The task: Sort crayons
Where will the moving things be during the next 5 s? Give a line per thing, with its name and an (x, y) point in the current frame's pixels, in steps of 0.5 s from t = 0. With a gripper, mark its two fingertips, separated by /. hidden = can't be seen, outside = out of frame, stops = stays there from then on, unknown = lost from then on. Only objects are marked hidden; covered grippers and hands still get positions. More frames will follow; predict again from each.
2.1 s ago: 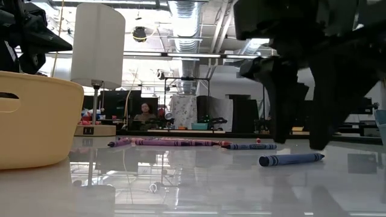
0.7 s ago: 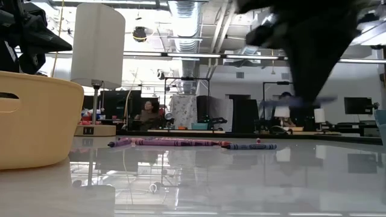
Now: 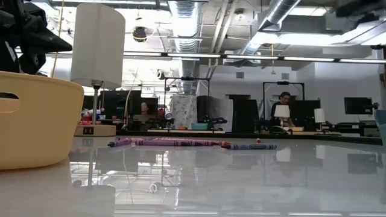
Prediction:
robot's right gripper: outside outside outside outside outside outside outside/(369, 79) (252, 81)/(246, 82) (251, 123)/(241, 121) (253, 143)/(243, 139) (258, 155)/(250, 150)

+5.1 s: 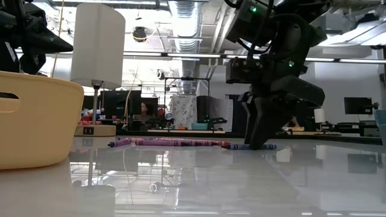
blue crayon: (250, 146) (250, 146) (261, 119) (358, 85) hidden hidden hidden hidden hidden hidden hidden
robot's right gripper: (259, 155)/(252, 151) (258, 154)/(258, 153) (258, 125)/(258, 125) (373, 74)/(372, 74) outside outside outside outside outside outside outside

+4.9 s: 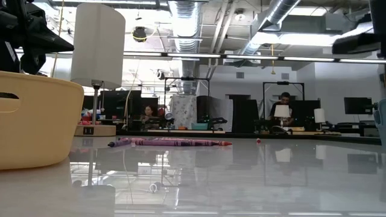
pink crayon: (183, 142) (183, 142) (183, 142) (183, 142) (183, 142) (183, 142) (183, 142) (184, 141) (192, 129) (207, 101) hidden
purple crayon: (191, 143) (191, 143) (191, 143) (191, 143) (191, 143) (191, 143) (189, 143) (183, 144) (175, 144) stops
purple crayon: (164, 143) (164, 143) (164, 143) (164, 143) (164, 143) (164, 143) (163, 143) (160, 144) (157, 144) stops
robot's right gripper: outside outside/(375, 63) (215, 52)/(213, 54) (195, 119)/(194, 116) (200, 135)/(198, 130) (210, 150)/(207, 146) (209, 148)/(209, 148) (209, 147)/(209, 147) (209, 141)/(209, 141) (230, 104)/(230, 104) outside

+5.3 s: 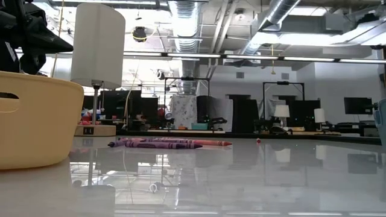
robot's right gripper: outside outside outside outside outside outside outside/(294, 7) (225, 77)/(224, 82) (200, 140)/(200, 139) (199, 150)/(199, 149) (201, 150)/(201, 150)

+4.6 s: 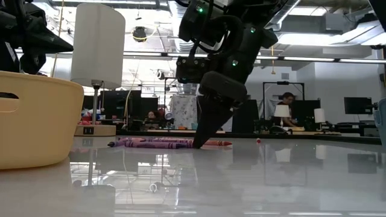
purple crayon: (173, 145) (173, 145) (248, 109) (324, 74) (381, 49) hidden hidden hidden hidden hidden hidden
robot's right gripper: (201, 151)/(201, 150) (201, 149)/(201, 149) (209, 95)/(209, 95) (314, 38)/(314, 38) outside outside outside outside outside outside outside

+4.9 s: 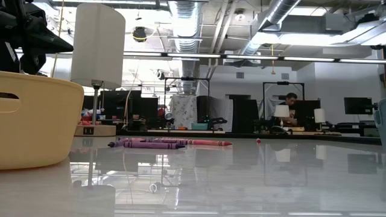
red-orange crayon: (207, 143) (207, 143) (207, 143) (207, 143) (207, 143) (207, 143) (207, 143) (208, 143) (211, 142) (207, 136) (203, 132)
robot's right gripper: outside outside outside outside (231, 75)/(234, 76) (214, 101)/(216, 102) (211, 118)/(213, 118) (211, 145)/(213, 143) (218, 150)/(218, 149) (214, 145)/(214, 145) (196, 128)/(196, 128)

